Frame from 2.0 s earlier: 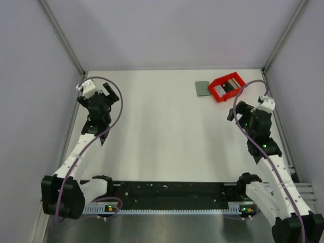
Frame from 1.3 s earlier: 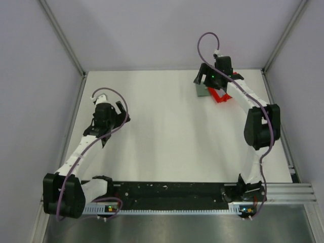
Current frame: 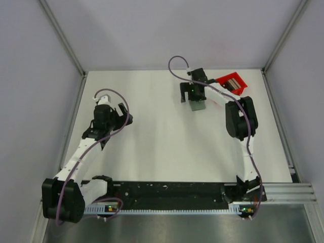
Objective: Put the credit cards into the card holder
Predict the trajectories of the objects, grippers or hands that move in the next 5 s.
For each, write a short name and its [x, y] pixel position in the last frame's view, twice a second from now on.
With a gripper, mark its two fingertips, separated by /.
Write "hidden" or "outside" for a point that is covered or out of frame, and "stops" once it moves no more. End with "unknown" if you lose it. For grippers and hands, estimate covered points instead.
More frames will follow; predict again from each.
green card holder: [197, 102] [187, 119] [178, 135] [174, 142] stops
red plastic bin: [227, 87] [227, 87] [227, 87] [227, 87] [227, 87] [227, 88] [224, 96] [222, 102] [220, 106] stops
grey credit card: hidden hidden [220, 91] [220, 91] [220, 91] [220, 92] [220, 102] [215, 107] [213, 110] stops
robot's left gripper: [116, 123]/[131, 117] [118, 128]/[133, 122] [122, 127]/[136, 123] [123, 127]/[137, 124] [122, 127]/[137, 124] [123, 127]/[137, 124] [124, 128]/[138, 125] [126, 129]/[140, 126] [130, 132]/[143, 128] stops
robot's right gripper: [181, 103]/[195, 101] [161, 137]/[176, 136] [210, 94]/[226, 102] [222, 84]/[236, 93] [224, 89]/[237, 96] [227, 95]/[232, 98] [227, 108]/[230, 110] [222, 118]/[224, 119] [206, 121]/[210, 124] [225, 107]/[232, 112] [223, 111]/[227, 114]

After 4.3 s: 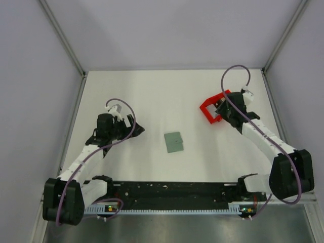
green card holder: [174, 142] [174, 142] [174, 142] [174, 142] [174, 142] [174, 142] [174, 142] [173, 143] [166, 146] stops
red plastic bin: [220, 107] [219, 107] [219, 110] [215, 116] [211, 115] [209, 114] stops
grey credit card: [213, 111] [213, 111] [213, 116] [211, 122] [206, 121] [202, 119] stops
robot's left gripper: [131, 133]/[143, 129] [131, 133]/[144, 130] [131, 134]/[144, 130] [134, 134]/[146, 131] [138, 135]/[151, 132] [141, 137]/[155, 135] [147, 138]/[160, 138] [144, 139]/[156, 139] [141, 139]/[155, 139] [144, 142]/[157, 143] [149, 149]/[155, 149]
robot's right gripper: [219, 110]/[226, 115] [223, 111]/[229, 115] [223, 117]/[226, 119] [222, 123]/[223, 125] [214, 122]/[216, 124] [207, 116]/[214, 123] [195, 124]/[203, 126] [176, 139]/[182, 140] [165, 158]/[170, 158] [173, 146]/[179, 144] [167, 148]/[171, 146]

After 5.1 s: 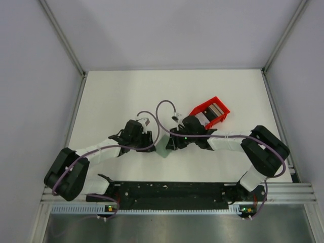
green card holder: [165, 146] [165, 147] [166, 148] [167, 149] [167, 150] [168, 152] [168, 153] stops
robot's left gripper: [150, 149]/[155, 149] [153, 147]/[159, 148] [157, 146]/[159, 147] [159, 148]/[163, 149] [162, 150]/[163, 150] stops
robot's right gripper: [166, 147]/[170, 146] [166, 146]/[169, 145] [168, 149]/[171, 148] [169, 151]/[172, 150] [169, 151]/[172, 150] [172, 150]/[176, 149] [171, 154]/[173, 152] [171, 156]/[172, 156] [169, 157]/[170, 156] [168, 157]/[168, 157] [165, 167]/[165, 167]

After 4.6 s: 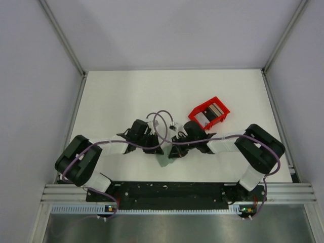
red plastic bin: [209, 114] [209, 114] [209, 114] [209, 114] [209, 114] [209, 114] [209, 114] [209, 115] [212, 121] [216, 126] [216, 128]
grey credit card: [202, 119] [202, 119] [202, 119] [202, 119] [202, 119] [202, 119] [202, 119] [202, 120] [205, 124] [207, 128] [208, 130]
robot's left gripper: [162, 153]/[163, 153] [162, 151]/[163, 151] [158, 147]/[159, 147] [153, 146]/[161, 145] [135, 140]/[151, 137] [134, 139]/[151, 136] [139, 135]/[155, 133] [141, 131]/[157, 129] [145, 132]/[160, 130] [150, 130]/[165, 129] [155, 130]/[170, 130]
robot's right gripper: [168, 158]/[168, 158] [166, 167]/[166, 167] [177, 176]/[178, 175] [172, 150]/[174, 150] [163, 144]/[165, 144] [174, 159]/[175, 158] [187, 128]/[192, 127] [206, 112]/[213, 112] [209, 123]/[215, 123] [215, 128]/[222, 129] [219, 127]/[228, 128]

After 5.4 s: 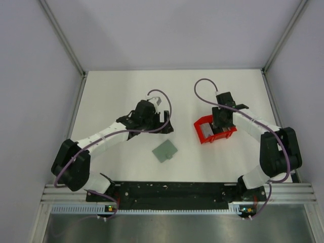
red plastic bin: [215, 128] [208, 128] [208, 128] [208, 128] [205, 128] [204, 127] stops
grey credit card: [207, 130] [200, 131] [199, 131] [199, 131] [196, 130] [194, 129] [193, 129] [193, 129] hidden hidden hidden
robot's left gripper: [158, 129]/[173, 130] [161, 132]/[176, 133] [171, 133]/[185, 133] [178, 137]/[190, 136] [184, 137]/[189, 137] [186, 137]/[189, 137] [187, 137]/[188, 137] [187, 137]/[188, 136] [187, 135]/[188, 135] [184, 136]/[187, 136] [181, 137]/[186, 136]
robot's right gripper: [216, 127]/[226, 126] [208, 126]/[218, 125] [197, 126]/[206, 126] [195, 131]/[203, 131] [195, 130]/[199, 130] [191, 127]/[194, 127] [191, 127]/[193, 127] [189, 131]/[193, 131] [195, 128]/[196, 128] [194, 129]/[195, 129] [188, 131]/[193, 129]

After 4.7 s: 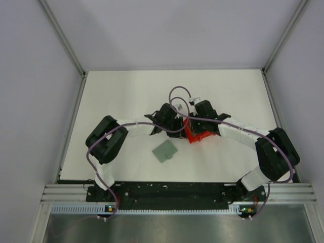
robot's right gripper: [191, 130]/[194, 129] [186, 132]/[191, 130] [188, 128]/[194, 127] [185, 132]/[190, 132] [185, 133]/[189, 132] [185, 132]/[188, 131] [187, 131]/[188, 130] [187, 129]/[194, 128] [185, 132]/[191, 132] stops

